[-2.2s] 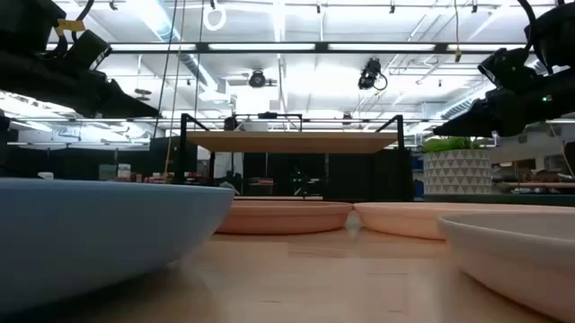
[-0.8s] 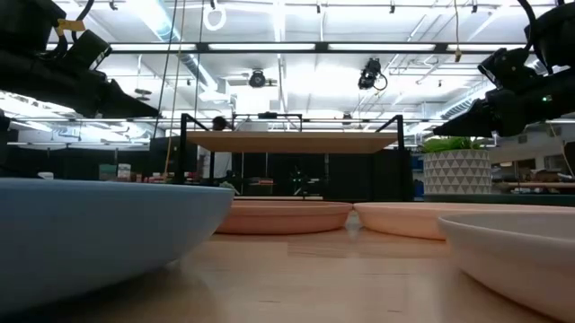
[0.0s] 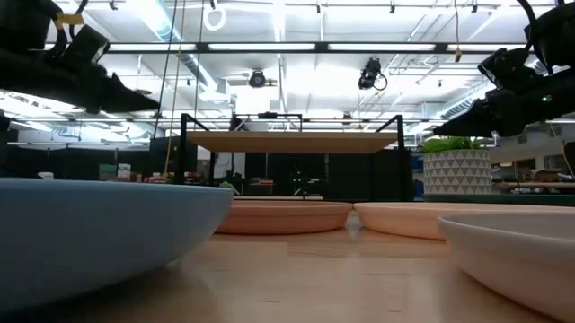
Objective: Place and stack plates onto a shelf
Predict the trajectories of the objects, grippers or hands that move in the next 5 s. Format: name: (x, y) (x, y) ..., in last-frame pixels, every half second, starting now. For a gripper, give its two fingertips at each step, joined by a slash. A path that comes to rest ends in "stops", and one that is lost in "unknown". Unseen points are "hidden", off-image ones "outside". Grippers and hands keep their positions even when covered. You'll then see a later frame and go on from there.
robot's left gripper: (160, 104)/(161, 104) (162, 73)/(162, 65) (149, 31)/(147, 23) (134, 23)/(132, 15) (149, 28)/(150, 21) (165, 33)/(168, 27) (177, 41)/(180, 36) (182, 43)/(189, 34) stops
robot's right gripper: (434, 133)/(434, 133) (432, 127)/(432, 127) (436, 33)/(436, 33) (436, 26)/(436, 26) (416, 55)/(416, 55) (431, 103)/(432, 104) (512, 131)/(498, 144) (527, 146)/(506, 157) (548, 186)/(522, 184) (544, 214)/(526, 208) (548, 208)/(544, 206)

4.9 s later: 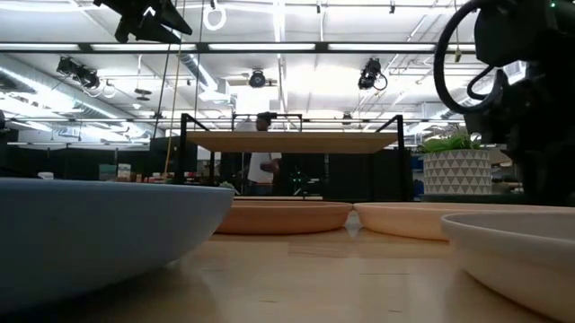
dark green plate: (507, 205) (512, 205) (512, 205) (512, 205) (510, 193) (499, 137) (441, 99) (348, 102) (346, 122) (341, 124) (341, 124)
robot's left gripper: (182, 43)/(193, 34) (182, 43)/(192, 34) (182, 43)/(192, 34) (181, 45)/(191, 37) (180, 47)/(190, 39) (180, 47)/(190, 39) (180, 47)/(190, 39) (181, 47)/(191, 37) (189, 44)/(196, 29) (191, 40)/(196, 23) (181, 63)/(183, 44)
robot's right gripper: (544, 213)/(539, 212) (518, 137)/(516, 137) (513, 140)/(509, 142) (552, 190)/(534, 190) (554, 212)/(548, 210) (510, 142)/(510, 142) (419, 64)/(419, 64) (357, 110)/(357, 110) (364, 122)/(362, 121) (370, 104)/(367, 102) (408, 73)/(400, 89)

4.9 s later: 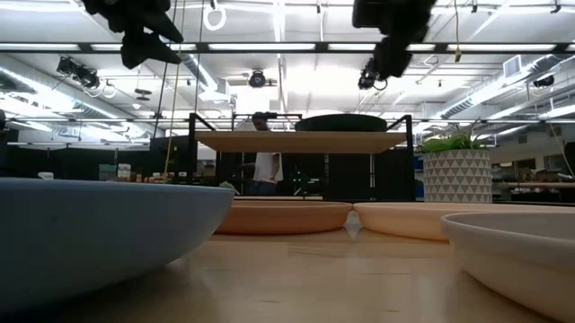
light peach plate: (474, 222) (474, 222) (464, 186) (451, 142) (437, 99) (391, 76) (337, 59) (301, 48) (290, 52) (256, 97) (248, 113)
robot's left gripper: (181, 63)/(183, 43) (179, 55)/(180, 35) (180, 51)/(181, 31) (180, 50)/(181, 30) (201, 24)/outside (245, 19)/outside (272, 50)/(284, 11) (273, 57)/(278, 46) (264, 66)/(267, 60) (226, 103)/(230, 100) (223, 111)/(227, 107)
robot's right gripper: (387, 65)/(382, 80) (479, 158)/(474, 170) (493, 204)/(492, 209) (503, 207)/(502, 208) (444, 141)/(444, 141) (359, 76)/(359, 76) (340, 64)/(340, 65) (335, 64)/(336, 66) (329, 46)/(337, 55) (346, 39)/(355, 49) (344, 37)/(353, 47)

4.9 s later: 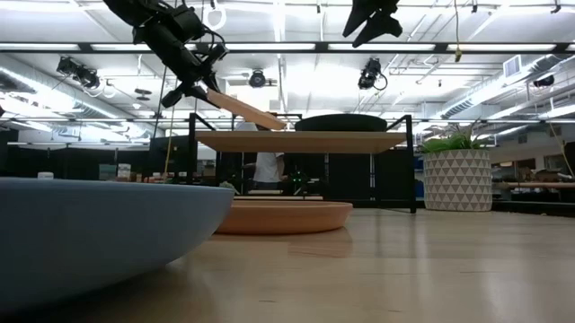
light peach plate: (246, 109) (253, 127) stops
beige plate: hidden hidden hidden hidden hidden hidden (507, 239) (504, 238) (501, 236) (497, 234) (426, 160)
robot's left gripper: (222, 107)/(225, 104) (222, 116)/(234, 105) (228, 82)/(237, 69) (220, 26)/(225, 6) (214, 4)/outside outside stops
robot's right gripper: (344, 37)/(353, 47) (343, 24)/(347, 38) (355, 4)/(350, 26) (450, 16)/(427, 52) outside outside outside (479, 168)/(467, 167) (487, 203)/(479, 203) (474, 224)/(472, 223) (426, 156)/(426, 156)

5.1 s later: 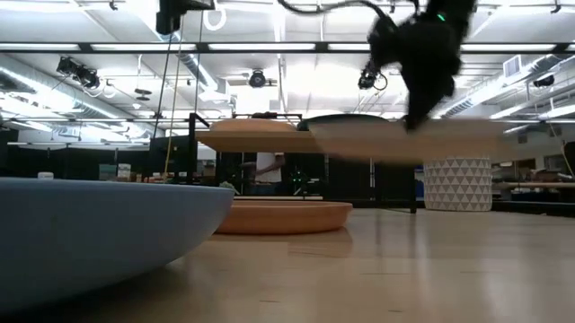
beige plate: (409, 141) (325, 55) (306, 52) (306, 57) (304, 61) (292, 63) (274, 79) (255, 94) (247, 108) (251, 117) (252, 121)
robot's left gripper: (216, 9)/outside (254, 43)/(262, 18) (265, 57)/(274, 36) (277, 65)/(284, 50) (278, 67)/(280, 62) (262, 75)/(264, 70) (230, 74)/(232, 70) (215, 90)/(219, 87) (227, 106)/(233, 100) (213, 109)/(228, 97) (236, 64)/(240, 43)
robot's right gripper: (409, 131)/(409, 131) (351, 63)/(352, 63) (333, 64)/(333, 64) (331, 65)/(332, 66) (326, 62)/(328, 63) (342, 49)/(352, 54) (354, 39)/(365, 44) (350, 38)/(361, 44) (346, 34)/(356, 40) (345, 33)/(355, 39) (342, 34)/(349, 42)

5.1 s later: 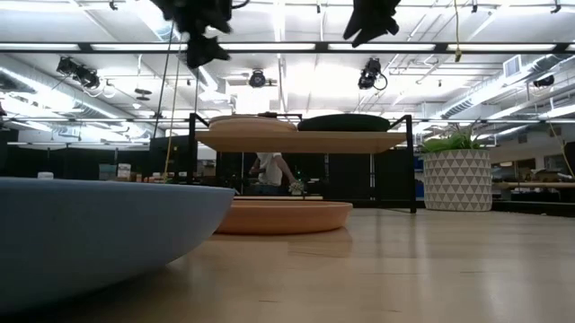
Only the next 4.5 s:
red plate: hidden hidden hidden hidden hidden hidden hidden (238, 43) (320, 81) (340, 95)
robot's left gripper: (227, 58)/(228, 32) (143, 89)/(143, 69) (118, 160)/(129, 151) (111, 186)/(126, 177) (93, 203)/(107, 196) (95, 202)/(96, 202) (115, 146)/(115, 146) (212, 68)/(213, 67) (284, 95)/(285, 95) (304, 107)/(304, 107)
robot's right gripper: (344, 39)/(352, 47) (345, 41)/(352, 48) (342, 38)/(350, 46) (340, 36)/(348, 44) (339, 35)/(347, 43) (338, 34)/(346, 42) (337, 33)/(345, 41) (339, 35)/(348, 42) (361, 17)/(371, 22) (360, 13)/(371, 19)

